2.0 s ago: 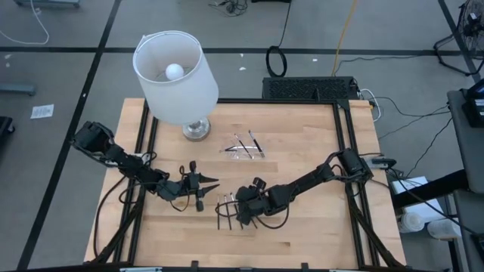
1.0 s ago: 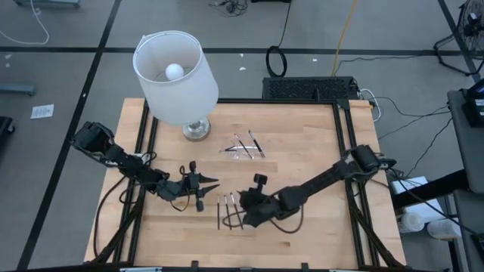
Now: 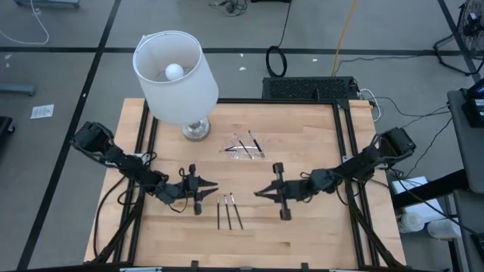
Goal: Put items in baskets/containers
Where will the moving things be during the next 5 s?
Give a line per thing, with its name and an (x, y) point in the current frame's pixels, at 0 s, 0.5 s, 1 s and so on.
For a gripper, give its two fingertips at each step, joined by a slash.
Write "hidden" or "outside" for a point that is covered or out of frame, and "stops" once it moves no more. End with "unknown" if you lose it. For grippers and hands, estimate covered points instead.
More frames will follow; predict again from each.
black makeup brush: (255, 195) (256, 188) (249, 167) (244, 149) (240, 144) stops
robot's right gripper: (256, 194)/(256, 194) (259, 189)/(259, 189) (256, 176)/(256, 176) (241, 142)/(241, 142) (236, 130)/(236, 130) (234, 137)/(234, 137) (234, 136)/(235, 134) (244, 172)/(244, 168) (247, 197)/(247, 197) (243, 202)/(243, 202) (233, 204)/(233, 204)

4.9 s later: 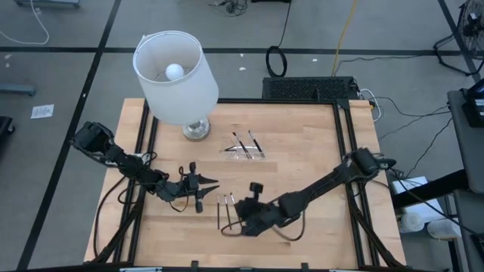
black makeup brush: (237, 212) (237, 212) (237, 212) hidden hidden hidden (247, 189) (256, 187) (255, 188) (248, 186) (242, 188)
robot's left gripper: (218, 182)/(219, 186) (219, 183)/(219, 188) (219, 183)/(219, 188) (219, 183)/(219, 188) (219, 183)/(219, 188) (219, 185)/(219, 189) (221, 181)/(222, 186) (239, 175)/(240, 181) (243, 181)/(243, 188) (243, 179)/(243, 194) (243, 178)/(243, 193)
robot's right gripper: (236, 204)/(236, 204) (232, 208)/(233, 204) (233, 209)/(237, 199) (237, 205)/(238, 199) (239, 202)/(239, 202) (233, 191)/(233, 191) (250, 184)/(250, 184) (258, 186)/(258, 186) (256, 187)/(256, 187) (247, 185)/(247, 185) (242, 186)/(242, 186)

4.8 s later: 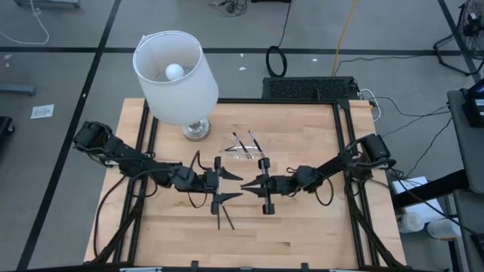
black makeup brush: (242, 188) (241, 188) (241, 187) (240, 186) (240, 187) (253, 194) (293, 212) hidden hidden hidden (264, 203)
robot's left gripper: (243, 179)/(243, 193) (244, 175)/(244, 190) (244, 178)/(243, 191) (243, 186)/(243, 187) (242, 185)/(242, 185) (237, 189)/(237, 189) (228, 200)/(228, 203) (229, 200)/(229, 203) (229, 199)/(229, 202) (229, 201)/(228, 204) (232, 194)/(232, 197)
robot's right gripper: (242, 186)/(242, 186) (241, 186)/(241, 186) (241, 184)/(241, 184) (241, 184)/(241, 184) (241, 186)/(241, 183) (241, 189)/(240, 185) (278, 199)/(277, 196) (298, 225)/(294, 215) (296, 219)/(293, 212) (292, 214)/(292, 213) (266, 204)/(266, 204)

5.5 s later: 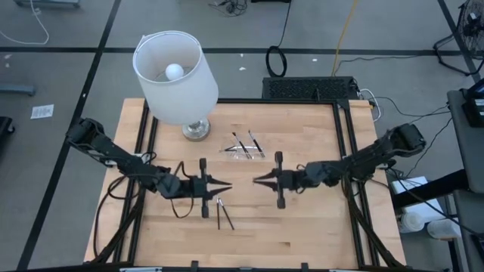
black makeup brush: (254, 181) (250, 184) (241, 189) (238, 191) (238, 192) (238, 191) (238, 191) (226, 186) (208, 177) (201, 162) (210, 148)
robot's left gripper: (232, 184)/(232, 187) (235, 187)/(235, 194) (241, 180)/(240, 198) (238, 186)/(236, 205) (240, 182)/(238, 201) (241, 180)/(241, 193) (240, 192)/(240, 193) (228, 189)/(228, 190) (206, 175)/(206, 175) (196, 159)/(197, 160) (210, 145)/(210, 146)
robot's right gripper: (254, 182)/(254, 182) (250, 181)/(250, 181) (239, 190)/(239, 190) (238, 191)/(238, 191) (238, 191)/(238, 191) (238, 191)/(238, 191) (238, 191)/(238, 191) (239, 193)/(238, 190) (241, 202)/(241, 199) (248, 216)/(248, 214) (250, 215)/(249, 213)

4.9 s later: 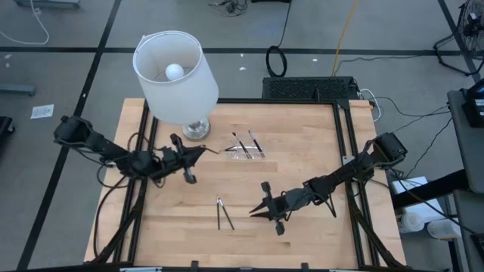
black makeup brush: (208, 149) (217, 146) (226, 143) (229, 141) (230, 144) (234, 147) (237, 147) stops
robot's left gripper: (205, 147)/(206, 148) (219, 137)/(219, 138) (227, 137)/(227, 137) (225, 135)/(225, 135) (225, 136)/(225, 136) (234, 142)/(234, 142) (232, 139)/(235, 143) (219, 145)/(224, 151) (188, 173)/(188, 174) (195, 173)/(195, 174) (194, 172)/(194, 173)
robot's right gripper: (250, 215)/(249, 214) (250, 214)/(249, 213) (250, 214)/(250, 213) (250, 214)/(250, 213) (250, 214)/(250, 213) (250, 214)/(249, 213) (250, 214)/(250, 213) (250, 214)/(250, 213) (250, 214)/(250, 213) (251, 214)/(250, 213) (245, 202)/(245, 202)

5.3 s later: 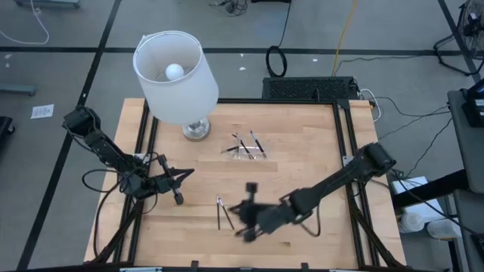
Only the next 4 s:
black makeup brush: (226, 214) (226, 214) (226, 214) (226, 214) (228, 213) hidden hidden (231, 196) (257, 184)
robot's right gripper: (232, 209)/(232, 209) (216, 215)/(216, 215) (221, 216)/(224, 206) (223, 211)/(227, 200) (227, 208)/(230, 201) (230, 206)/(230, 206) (224, 205)/(224, 205) (227, 195)/(227, 195) (262, 179)/(262, 179)

